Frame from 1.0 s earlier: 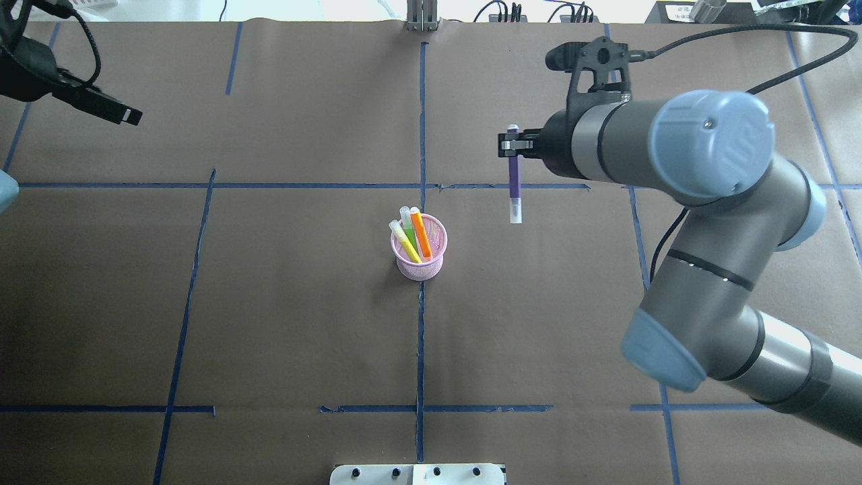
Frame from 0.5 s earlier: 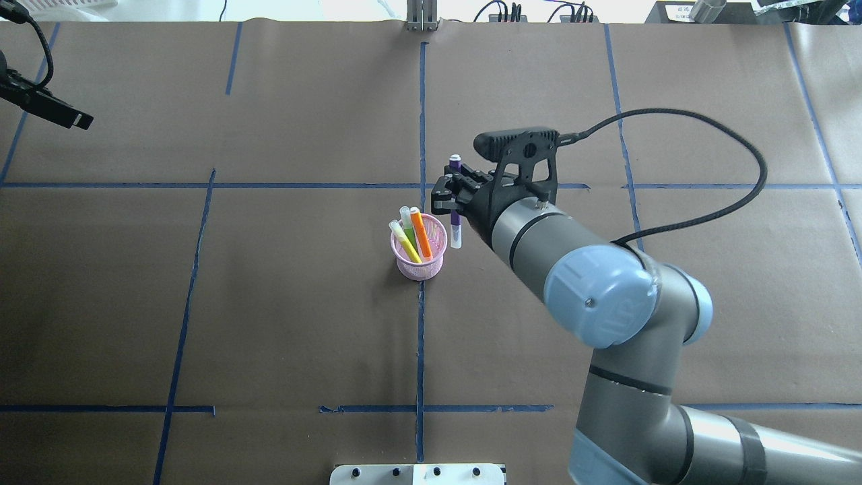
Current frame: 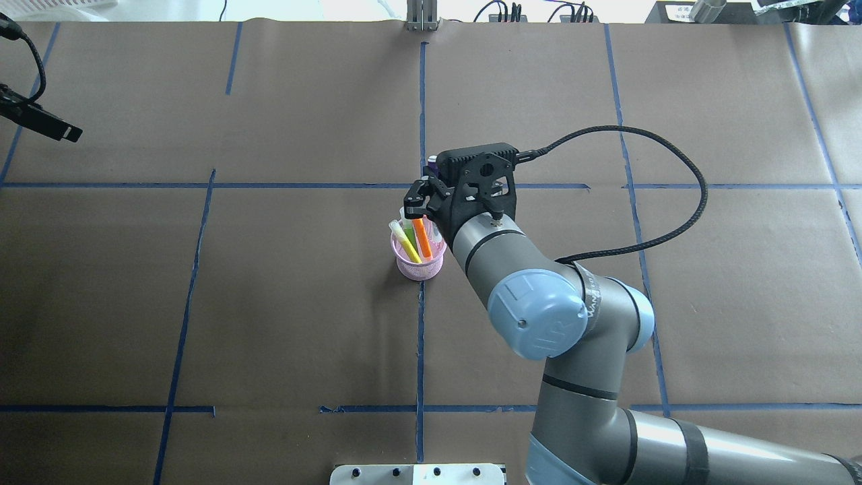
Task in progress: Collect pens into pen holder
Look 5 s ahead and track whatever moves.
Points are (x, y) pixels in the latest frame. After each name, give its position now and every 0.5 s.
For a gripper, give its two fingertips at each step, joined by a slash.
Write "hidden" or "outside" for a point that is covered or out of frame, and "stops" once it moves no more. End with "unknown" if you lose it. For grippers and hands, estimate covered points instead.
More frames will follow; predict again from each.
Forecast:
purple pen: (434, 199) hidden hidden hidden (426, 233) stops
robot's left gripper: (34, 110)/(76, 135) (30, 113)/(72, 138) (31, 114)/(73, 139) (31, 115)/(73, 140) outside/(35, 133) outside outside outside outside stops
robot's right gripper: (428, 172)/(439, 170) (420, 170)/(431, 168) (421, 193)/(431, 191) (408, 202)/(437, 196) (414, 188)/(468, 179) (557, 163)/(614, 158) (735, 159)/(793, 148) outside outside outside outside

